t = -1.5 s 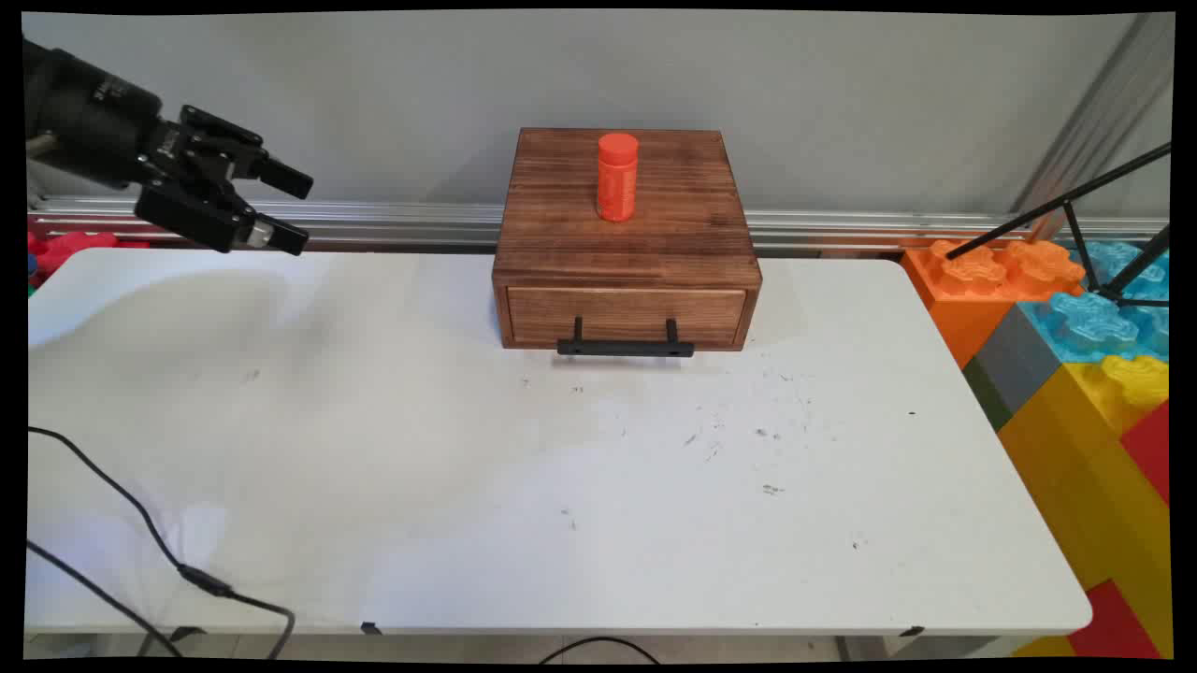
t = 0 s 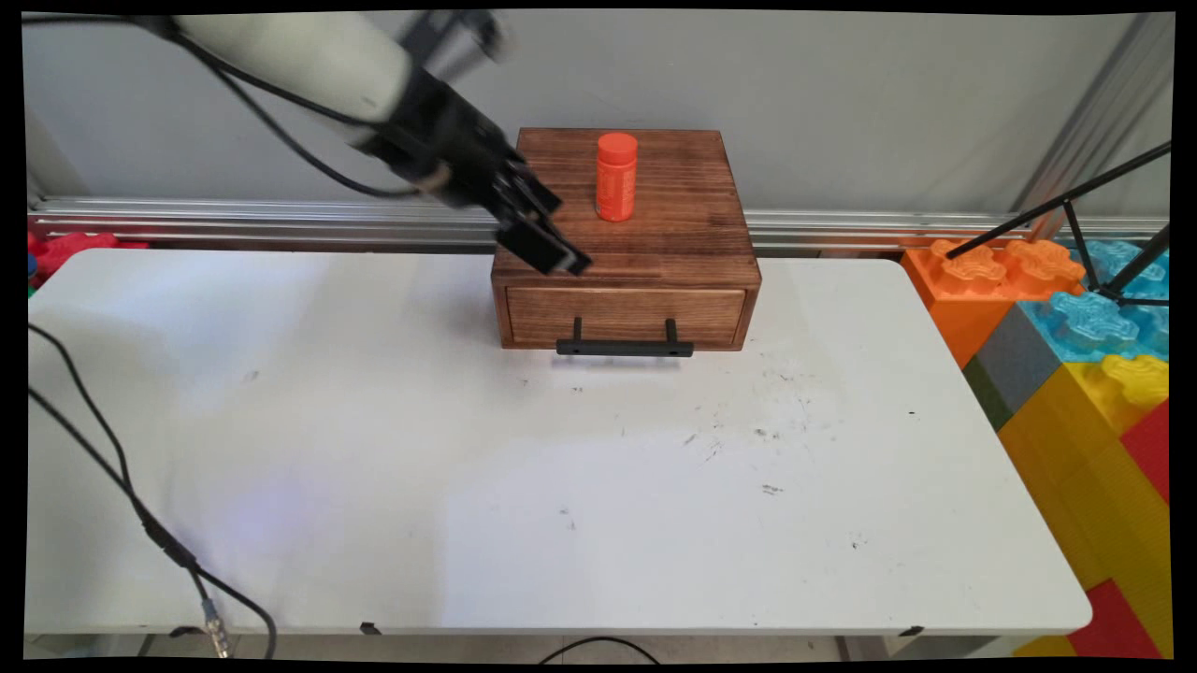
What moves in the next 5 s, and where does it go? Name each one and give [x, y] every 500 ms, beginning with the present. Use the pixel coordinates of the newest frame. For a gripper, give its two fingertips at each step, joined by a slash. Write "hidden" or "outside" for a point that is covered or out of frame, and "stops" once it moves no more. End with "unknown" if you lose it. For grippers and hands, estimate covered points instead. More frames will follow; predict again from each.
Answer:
wooden drawer with black handle: [625, 318] [625, 318] [625, 318] [625, 318] [625, 318] [625, 321] [625, 327] [626, 334] [627, 344] [627, 353] [628, 363]
orange and green snack packet: hidden hidden hidden hidden hidden hidden hidden hidden [641, 310] [642, 319] [643, 334]
black gripper: [584, 265]/[557, 204] [623, 323]/[607, 257] [630, 370]/[628, 303] [621, 399]/[619, 332] [617, 413]/[617, 344] [628, 420]/[626, 350] [634, 432]/[630, 359] [627, 446]/[625, 373] [625, 472]/[623, 394] [624, 496]/[622, 414] [623, 520]/[621, 433]

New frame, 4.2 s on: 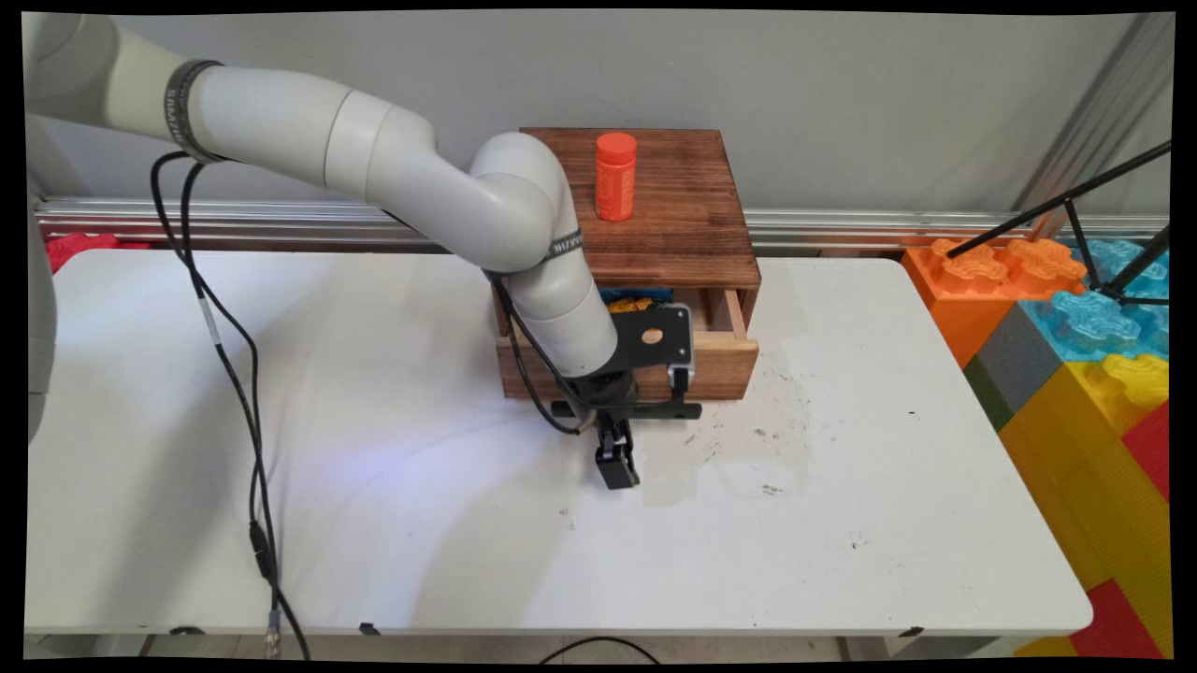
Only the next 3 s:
wooden drawer with black handle: [627, 348] [627, 357] [628, 366] [630, 376] [630, 387] [632, 398] [633, 409]
blue rectangular pack: [628, 286] [628, 298] [628, 310] [628, 326] [628, 342] [630, 355] [630, 371]
orange and green snack packet: [641, 310] [642, 325] [643, 340] [643, 358] [643, 376] [643, 392] [645, 409]
black gripper: [625, 482]/[623, 402] [624, 506]/[622, 422] [623, 529]/[621, 441] [612, 553]/[613, 463] [597, 581]/[600, 486] [594, 608]/[597, 509] [598, 639]/[601, 533]

